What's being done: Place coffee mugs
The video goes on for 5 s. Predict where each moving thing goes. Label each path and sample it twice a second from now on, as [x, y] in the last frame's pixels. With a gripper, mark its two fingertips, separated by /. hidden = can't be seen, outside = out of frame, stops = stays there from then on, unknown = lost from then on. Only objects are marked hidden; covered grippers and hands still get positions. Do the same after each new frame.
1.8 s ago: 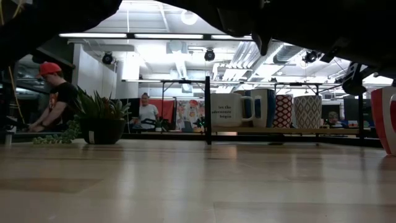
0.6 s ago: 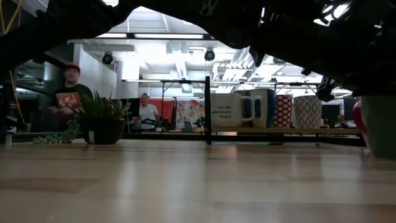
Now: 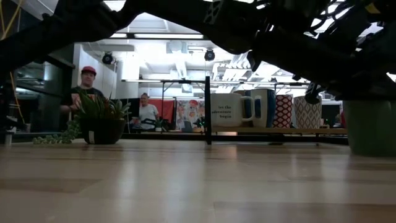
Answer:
green mug: [375, 127] [358, 127] [343, 127] [329, 127] [325, 126] stops
robot's left gripper: outside [373, 108]/[373, 108] [358, 112]/[358, 112] [344, 110]/[344, 110] [338, 102]/[338, 102] [359, 52]/[359, 52] [326, 98]/[326, 98] [166, 67]/[166, 67] [117, 40]/[117, 40] outside [172, 46]/[172, 46]
robot's right gripper: outside outside outside outside outside outside outside [379, 56]/[373, 61] [361, 66]/[356, 72] [342, 43]/[333, 48] [307, 5]/[302, 11]

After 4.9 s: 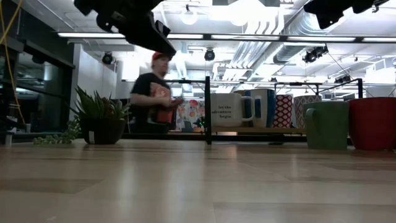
robot's left gripper: [176, 44]/[176, 44] [183, 30]/[183, 30] [186, 41]/[186, 41] [189, 24]/[189, 24] [191, 18]/[191, 18] [190, 28]/[189, 27] [192, 39]/[191, 37] stops
robot's right gripper: [313, 2]/[306, 8] [295, 20]/[292, 23] [290, 26]/[289, 28] [286, 34]/[287, 37] [287, 34]/[287, 37] [306, 49]/[308, 51] [316, 80]/[319, 80] [319, 102]/[321, 101] [302, 87]/[304, 87] [313, 94]/[315, 94] [316, 105]/[317, 104]

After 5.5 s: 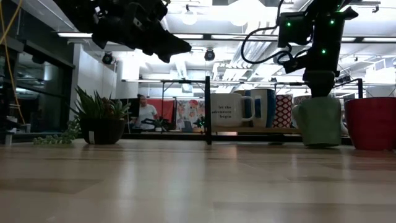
robot's right gripper: [316, 111]/[317, 109] [307, 108]/[308, 107] [312, 95]/[314, 94] [321, 109]/[323, 107] [323, 123]/[325, 122] [315, 119]/[315, 117] [312, 117]/[312, 117] [311, 117]/[311, 117] [308, 118]/[308, 118] [304, 116]/[304, 116] [302, 115]/[294, 113]

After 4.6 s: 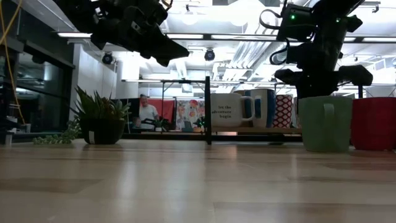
green mug: [325, 124] [324, 124] [322, 124] [322, 124] [322, 124] [322, 124] [323, 124] [323, 123] [315, 108] [310, 107] [305, 108]
robot's left gripper: [190, 45]/[188, 43] [190, 44]/[189, 42] [191, 50]/[190, 49] [191, 50]/[190, 49] [191, 50]/[190, 49] [191, 50]/[190, 49] [191, 50]/[190, 49] [191, 51]/[190, 50] [193, 74]/[191, 73] [192, 45]/[190, 44] [189, 43]/[187, 42]
robot's right gripper: [304, 116]/[302, 116] [301, 114]/[292, 112] [301, 105]/[293, 102] [320, 95]/[314, 95] [316, 95]/[314, 96] [316, 105]/[315, 105] [316, 121]/[315, 119] [317, 121]/[317, 121] [312, 98]/[312, 98] [312, 100]/[312, 100] [306, 102]/[306, 102]

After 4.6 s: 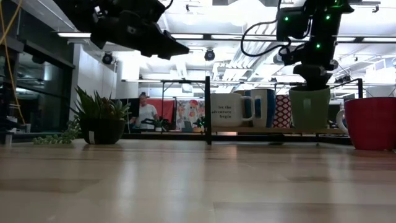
green mug: [309, 108] [304, 108] [299, 108] [295, 108] [293, 109] stops
robot's right gripper: [312, 101]/[312, 101] [304, 102]/[304, 102] [303, 104]/[303, 104] [298, 103]/[299, 103] [296, 102]/[297, 102] [296, 102]/[297, 102] [293, 101]/[294, 101] [291, 100]/[293, 100] [293, 101]/[295, 101] [289, 100]/[294, 100] [298, 77]/[302, 78]

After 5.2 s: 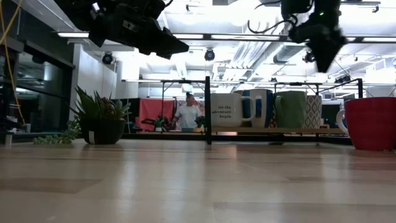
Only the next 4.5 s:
red mug with white handle: [371, 124] [371, 124] [371, 124] [371, 124] [371, 123] [363, 123] [359, 121] [356, 119] [361, 117] [364, 116]
robot's left gripper: [190, 38]/[187, 37] [190, 38]/[188, 37] [191, 36]/[189, 35] [192, 32]/[190, 31] stops
robot's right gripper: [318, 73]/[322, 73] [353, 75]/[358, 74] [366, 96]/[369, 96] [367, 117]/[371, 116] [353, 117]/[358, 118] [356, 117]/[356, 117] [366, 117]/[366, 117] [364, 109]/[364, 109] [383, 112]/[383, 112] [376, 98]/[370, 99]

